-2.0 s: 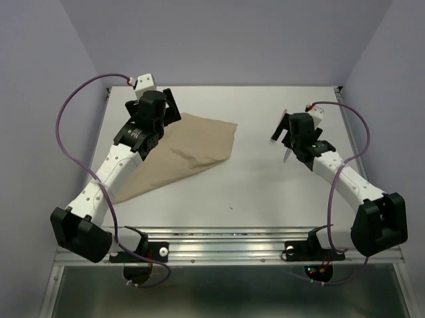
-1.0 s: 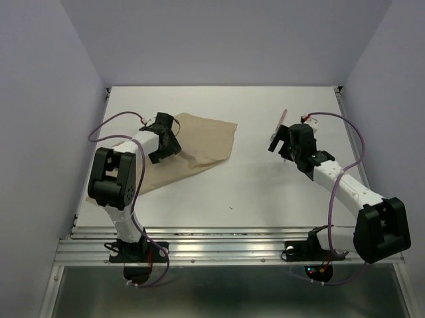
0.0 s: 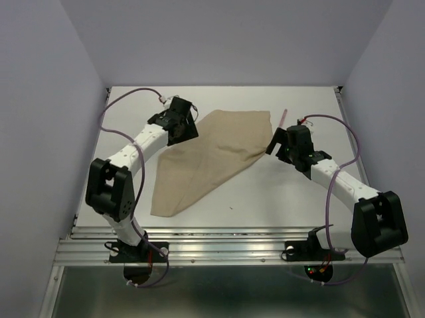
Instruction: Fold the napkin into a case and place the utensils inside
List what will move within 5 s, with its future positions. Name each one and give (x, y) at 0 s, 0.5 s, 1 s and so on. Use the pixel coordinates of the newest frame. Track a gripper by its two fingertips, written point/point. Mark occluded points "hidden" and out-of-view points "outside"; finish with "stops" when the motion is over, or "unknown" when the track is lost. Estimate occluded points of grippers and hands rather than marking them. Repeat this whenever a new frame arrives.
beige cloth napkin: (208, 155) (209, 154) (213, 147) (213, 141) (213, 141) (214, 141) (214, 142) (213, 144) (212, 145) (213, 143) (215, 133)
robot's left gripper: (177, 142)/(193, 137) (165, 184)/(181, 178) (176, 159)/(190, 154) (149, 156)/(164, 149) (140, 180)/(152, 170) (145, 174)/(147, 172) (147, 170)/(147, 170) (155, 176)/(155, 176) (155, 177)/(155, 177) (155, 178)/(155, 178) (154, 106)/(154, 106)
robot's right gripper: (269, 148)/(287, 156) (265, 151)/(283, 159) (265, 150)/(283, 157) (264, 149)/(283, 156) (263, 149)/(282, 156) (264, 151)/(283, 158) (251, 140)/(267, 143) (215, 128)/(226, 128) (218, 133)/(220, 133) (222, 129)/(222, 129) (234, 73)/(234, 73)

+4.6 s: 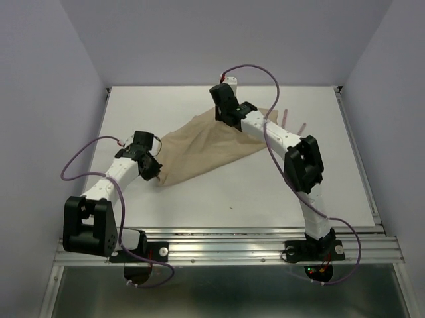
beige cloth napkin: (213, 141) (216, 131) (217, 130) (218, 146) (217, 147) (217, 147) (217, 148) (217, 148) (217, 148) (218, 148) (221, 144)
robot's left gripper: (156, 173)/(156, 173) (147, 90)/(147, 90) (164, 176)/(164, 176) (156, 178)/(168, 170) (145, 188)/(153, 180) (154, 192)/(163, 184) (158, 187)/(158, 187) (158, 186)/(158, 186) (159, 186)/(159, 186) stops
robot's right gripper: (224, 112)/(224, 112) (255, 65)/(255, 65) (264, 160)/(275, 162) (263, 169)/(274, 175) (263, 173)/(277, 180) (262, 173)/(275, 180) (262, 174)/(275, 180) (263, 180)/(273, 186) (262, 178)/(264, 179) (265, 182)/(270, 185) (272, 187)/(272, 187)

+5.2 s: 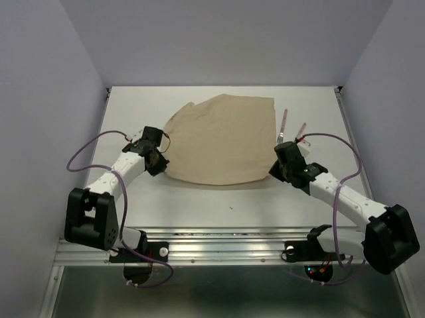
beige cloth napkin: (224, 141) (213, 110) (206, 109) (212, 144) (216, 170) (214, 163) (212, 153) (213, 153) (217, 161) (219, 164) (219, 165)
robot's left gripper: (162, 170)/(162, 170) (140, 78)/(140, 78) (101, 63)/(101, 63) (112, 83)/(112, 83) (149, 126)/(149, 126) (150, 122)/(150, 122) (150, 106)/(150, 106) (153, 119)/(153, 119) (158, 154)/(158, 154) (163, 172)/(163, 172) (160, 169)/(160, 169)
robot's right gripper: (273, 169)/(273, 169) (284, 89)/(284, 89) (320, 58)/(320, 58) (304, 68)/(304, 68) (264, 105)/(264, 105) (255, 105)/(255, 105) (255, 91)/(255, 91) (261, 106)/(261, 106) (269, 142)/(269, 142) (270, 165)/(270, 165) (272, 161)/(272, 161)

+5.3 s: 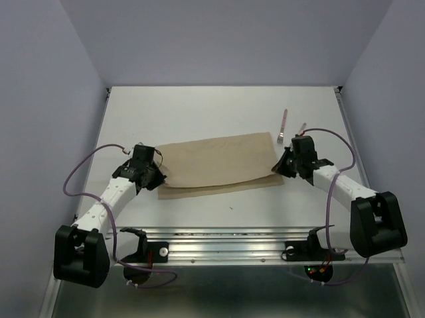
robot's left gripper: (163, 181)/(163, 181) (164, 182)/(164, 182) (160, 172)/(160, 172) (166, 188)/(166, 188) (164, 179)/(164, 179) (165, 186)/(165, 186) (154, 184)/(171, 172) (163, 174)/(173, 167) (156, 177)/(169, 169) (157, 182)/(164, 177) (159, 178)/(159, 178)
robot's right gripper: (272, 169)/(272, 169) (273, 176)/(273, 176) (276, 162)/(276, 162) (277, 174)/(277, 174) (280, 169)/(280, 169) (281, 171)/(281, 171) (275, 170)/(291, 178) (277, 171)/(279, 172) (279, 174)/(284, 176) (281, 179)/(284, 180) (283, 180)/(283, 180)

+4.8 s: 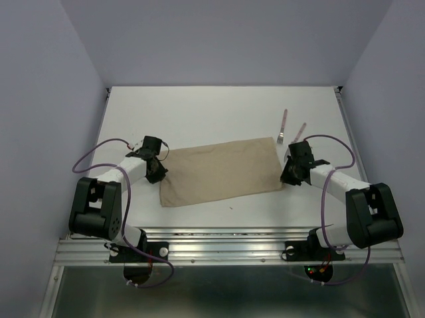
robot's left gripper: (161, 179)/(161, 179) (151, 174)/(165, 165) (182, 150)/(184, 149) (204, 147)/(205, 147) (205, 145)/(206, 145) (205, 145)/(206, 144) (190, 144)/(194, 143) (167, 153)/(170, 151) (155, 154)/(159, 152) (153, 154)/(156, 152) (149, 182)/(163, 173)
robot's right gripper: (283, 180)/(283, 180) (279, 178)/(287, 181) (261, 143)/(263, 144) (218, 146)/(218, 146) (235, 143)/(235, 143) (269, 141)/(269, 141) (270, 142)/(270, 142) (270, 143)/(270, 143) (270, 143)/(270, 143) (271, 144)/(271, 144) (274, 136)/(275, 137)

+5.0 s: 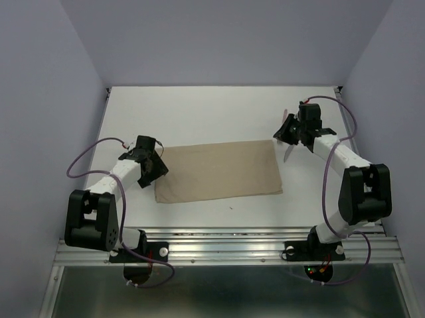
beige cloth napkin: (216, 172) (216, 172) (218, 171) (216, 171) (217, 171) (220, 172) (223, 172) (225, 172) stops
robot's left gripper: (149, 182)/(163, 173) (153, 182)/(162, 176) (160, 176)/(160, 176) (161, 164)/(161, 164) (177, 154)/(177, 154) (219, 152)/(219, 152) (235, 154)/(235, 154) (244, 158)/(244, 158) (246, 158)/(246, 158) (247, 160)/(247, 160) (250, 164)/(250, 164)
robot's right gripper: (274, 136)/(275, 137) (277, 147)/(279, 148) (278, 165)/(284, 168) (273, 171)/(273, 171) (264, 173)/(264, 173) (254, 173)/(254, 173) (249, 173)/(249, 173) (246, 172)/(246, 172) (256, 174)/(261, 177) (255, 176)/(255, 176) (252, 176)/(252, 176)

